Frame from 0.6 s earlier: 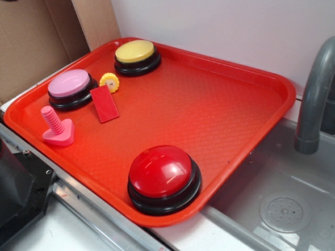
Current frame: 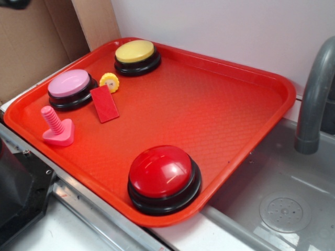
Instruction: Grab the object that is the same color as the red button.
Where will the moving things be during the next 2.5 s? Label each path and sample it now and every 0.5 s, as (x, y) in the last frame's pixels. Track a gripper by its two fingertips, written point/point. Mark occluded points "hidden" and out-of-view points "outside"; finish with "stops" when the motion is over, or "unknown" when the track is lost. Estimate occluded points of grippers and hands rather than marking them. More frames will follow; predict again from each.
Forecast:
robot's right gripper: outside/(27, 5) (34, 37)/(78, 35) (65, 78)/(107, 71) (78, 105)/(115, 99) (86, 107)/(120, 98) (87, 108)/(115, 102)

